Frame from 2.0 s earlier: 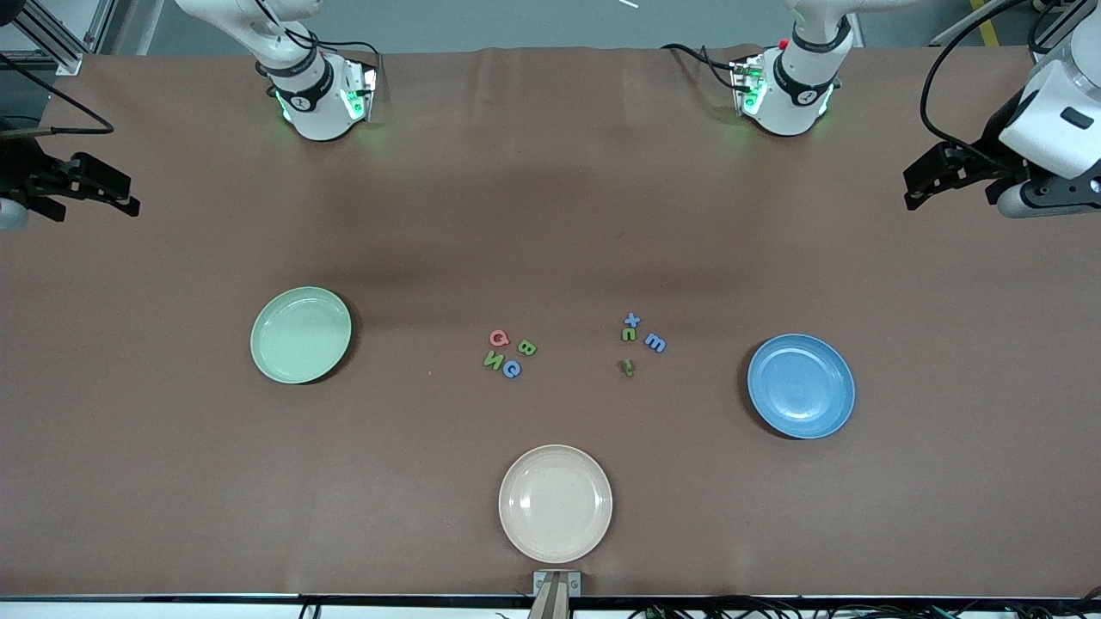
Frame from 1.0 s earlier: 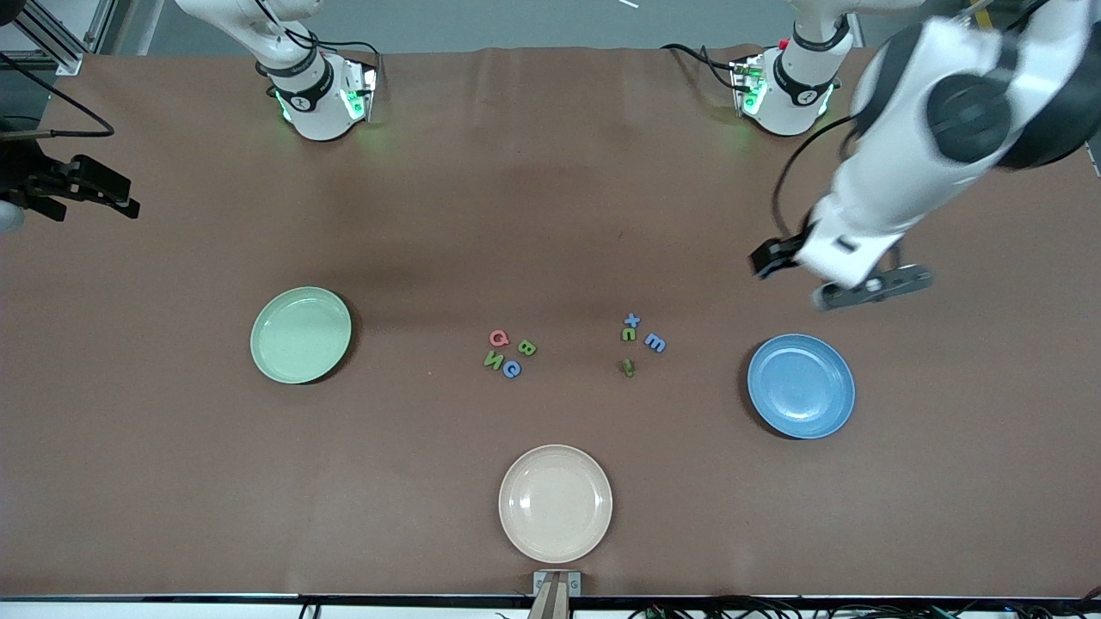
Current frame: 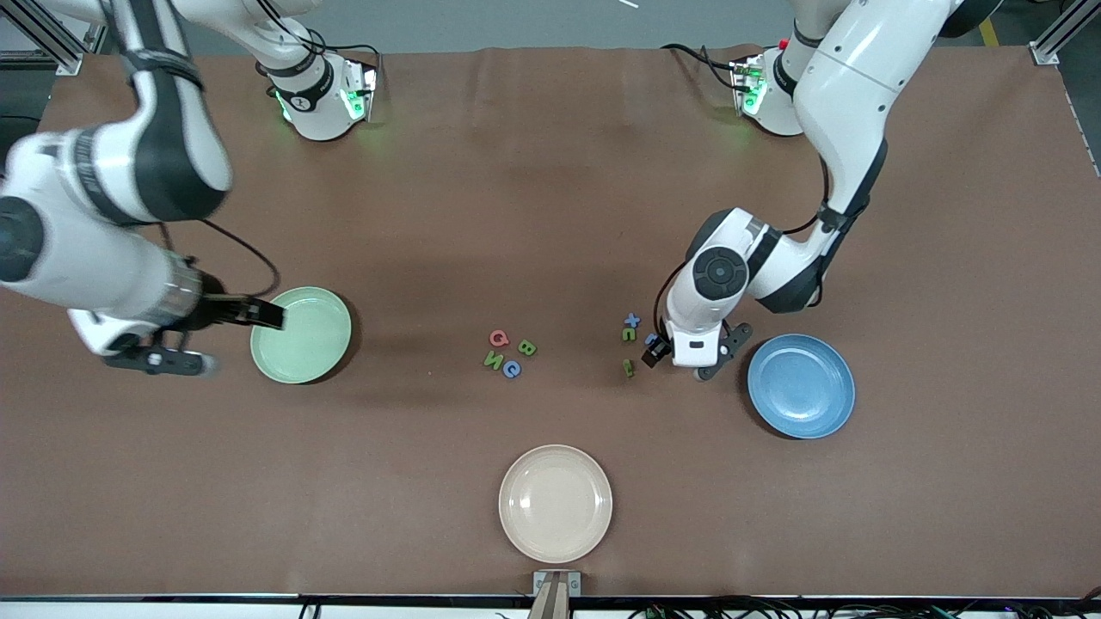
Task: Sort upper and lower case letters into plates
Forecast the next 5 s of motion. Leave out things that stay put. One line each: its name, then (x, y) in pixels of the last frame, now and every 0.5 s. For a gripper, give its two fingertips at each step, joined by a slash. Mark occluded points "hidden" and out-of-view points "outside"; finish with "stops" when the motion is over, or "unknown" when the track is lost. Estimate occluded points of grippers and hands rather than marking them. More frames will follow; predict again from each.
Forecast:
blue letter m: (655, 342) hidden hidden hidden hidden hidden (815, 392) (815, 392) (815, 392) hidden hidden
robot's left gripper: (654, 358)/(681, 329) (649, 356)/(669, 332) (661, 359)/(670, 351) (764, 381)/(774, 373) (809, 395)/(829, 381) (718, 406)/(760, 384) (628, 378)/(662, 365) (618, 367)/(640, 358) (633, 374)/(638, 372) (734, 389)/(739, 387) (786, 368)/(792, 364)
robot's right gripper: (227, 318)/(284, 323) (399, 337)/(444, 353) (444, 350)/(484, 367) (452, 359)/(492, 374) (453, 358)/(493, 373) (462, 350)/(501, 366) (472, 353)/(491, 361) (430, 364)/(445, 370) (300, 341)/(316, 345) (285, 315)/(300, 317) (290, 316)/(307, 318)

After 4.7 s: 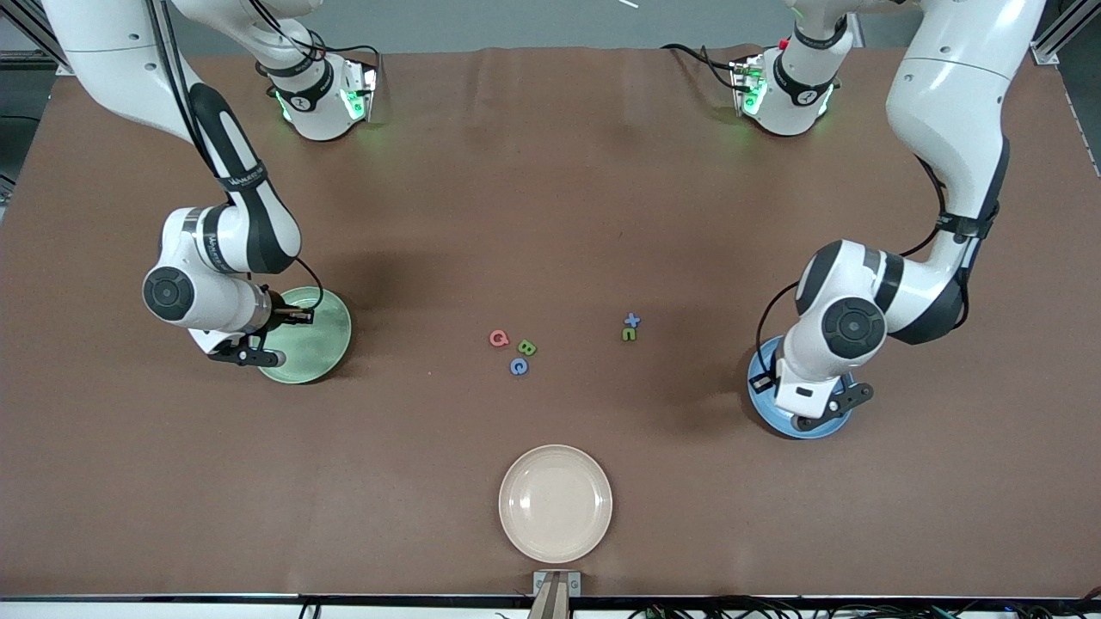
pink letter Q: (499, 337) (499, 337) (499, 337) (499, 337) hidden hidden hidden hidden hidden (334, 328) (334, 328)
green letter u: (628, 334) (628, 334) (628, 334) hidden hidden hidden hidden hidden hidden (774, 399) (774, 399)
robot's left gripper: (772, 379)/(777, 377) (780, 371)/(800, 360) (697, 362)/(736, 338) (618, 337)/(647, 324) (618, 336)/(639, 328) (636, 350)/(647, 345) (730, 397)/(741, 390) (773, 393)/(789, 381) (710, 369)/(745, 339) (631, 330)/(660, 300) (625, 328)/(652, 305)
robot's right gripper: (289, 314)/(304, 316) (285, 319)/(314, 322) (363, 320)/(407, 328) (466, 312)/(507, 318) (473, 330)/(511, 333) (477, 334)/(505, 336) (429, 352)/(447, 353) (315, 343)/(332, 341) (306, 329)/(331, 327) (378, 325)/(423, 332) (482, 327)/(518, 350)

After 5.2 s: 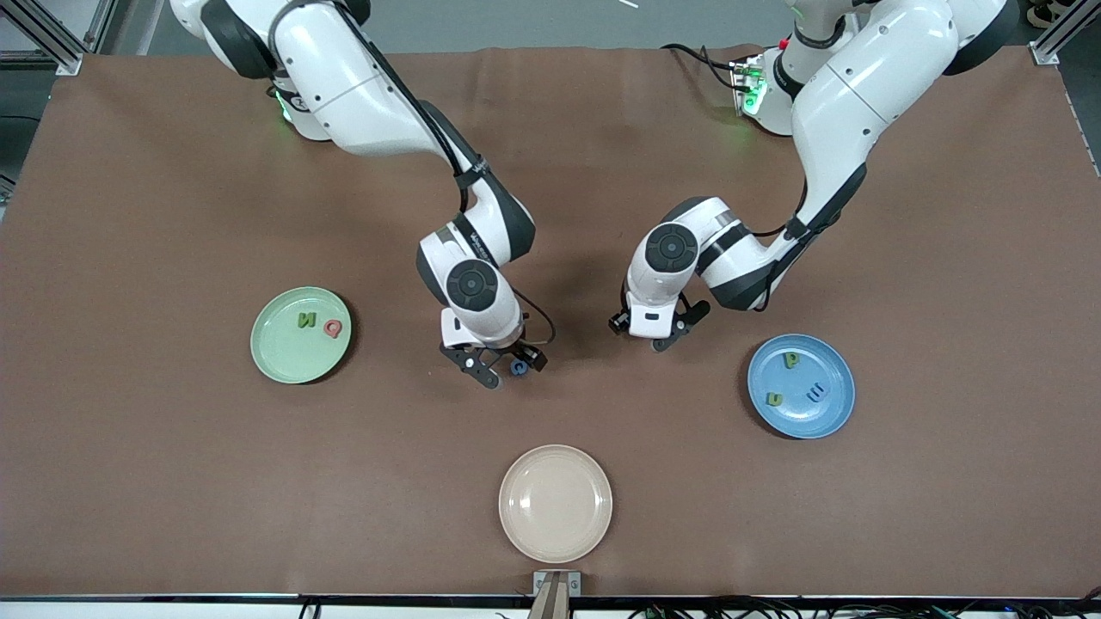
green letter B: hidden hidden hidden hidden hidden (454, 347) (450, 347) (406, 343) (317, 347) (295, 353) hidden
robot's left gripper: (623, 326)/(648, 305) (618, 321)/(638, 305) (624, 327)/(643, 310) (641, 342)/(653, 333) (756, 393)/(757, 393) (778, 392)/(780, 391) (781, 392)/(785, 390) (715, 383)/(734, 371) (648, 345)/(676, 322) (623, 330)/(648, 309) (622, 327)/(643, 310)
robot's right gripper: (495, 333)/(529, 357) (510, 334)/(538, 353) (517, 338)/(530, 347) (442, 340)/(457, 346) (442, 340)/(457, 346) (435, 343)/(451, 347) (428, 345)/(445, 348) (379, 339)/(396, 344) (296, 348)/(313, 349) (277, 345)/(302, 345) (354, 335)/(398, 344)

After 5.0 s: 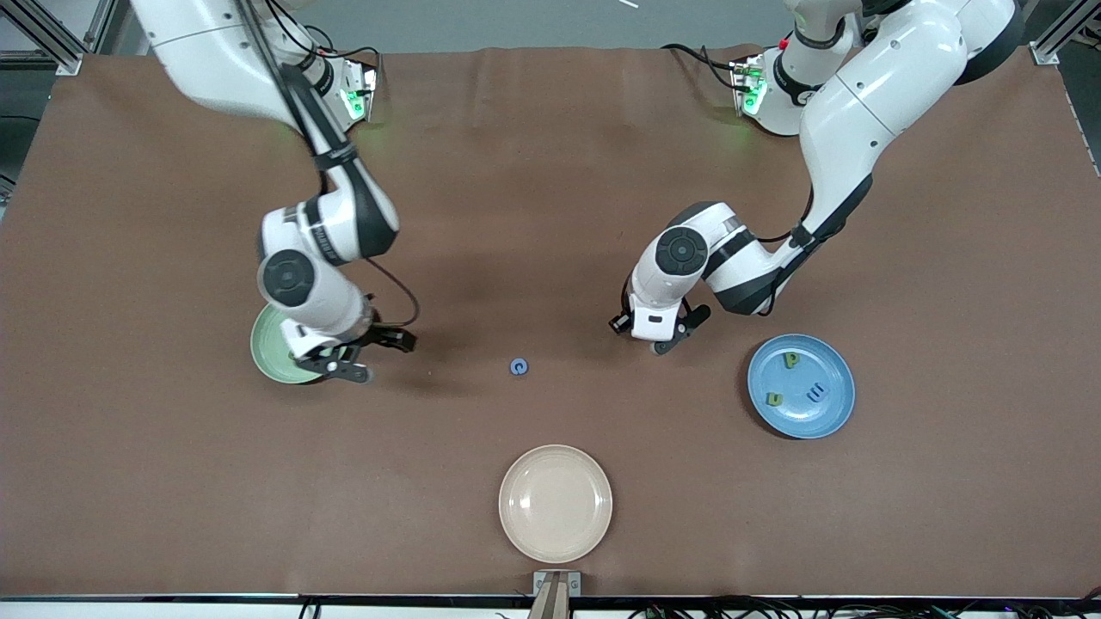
robot's left gripper: (622, 328)/(643, 311) (626, 325)/(636, 318) (640, 349)/(649, 341) (726, 394)/(737, 386) (793, 399)/(805, 392) (785, 407)/(816, 390) (813, 408)/(865, 388) (860, 372)/(926, 357) (890, 321)/(962, 310) (952, 260)/(1026, 253) (940, 229)/(1015, 223)
robot's right gripper: (360, 334)/(404, 344) (449, 343)/(490, 360) (482, 351)/(521, 369) (496, 349)/(528, 364) (510, 353)/(523, 359) (511, 359)/(514, 361) (500, 365)/(526, 375) (486, 374)/(518, 382) (485, 381)/(500, 385) (377, 380)/(394, 382) (300, 345)/(317, 345)

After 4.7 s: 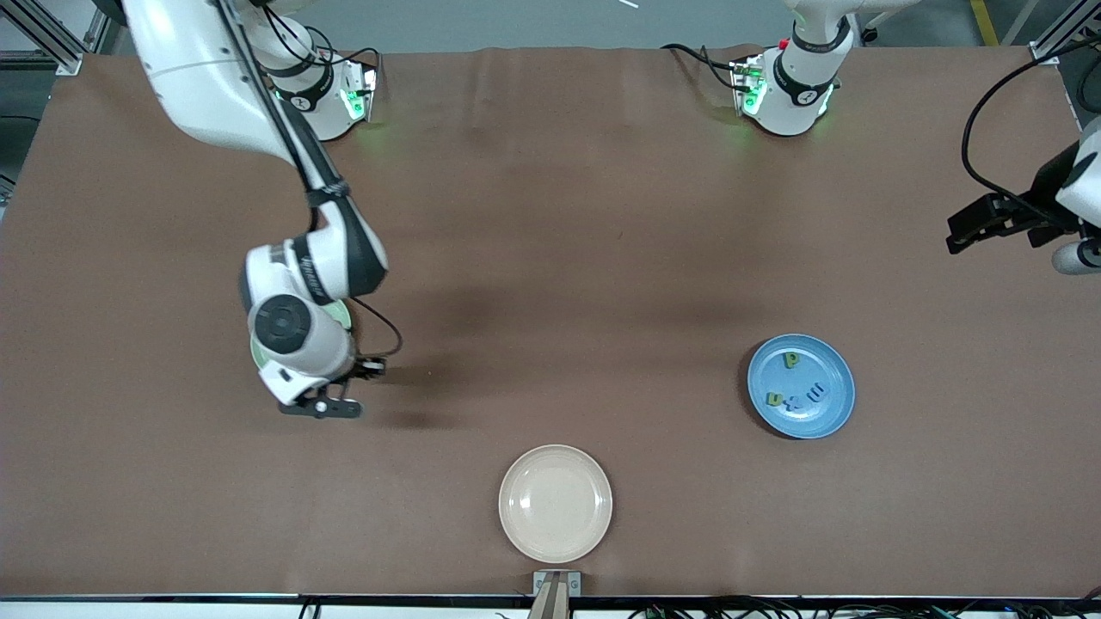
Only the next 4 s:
robot's left gripper: (950, 249)/(1025, 242) (940, 224)/(1015, 218) (937, 222)/(1012, 216) (939, 224)/(1014, 218) (944, 227)/(1020, 222) stops
robot's right gripper: (343, 370)/(361, 370) (286, 341)/(303, 340) (260, 336)/(291, 334) (198, 313)/(252, 311) (124, 304)/(188, 303) (100, 312)/(166, 312) (97, 305)/(163, 306) (95, 299)/(159, 300) (90, 274)/(155, 273)

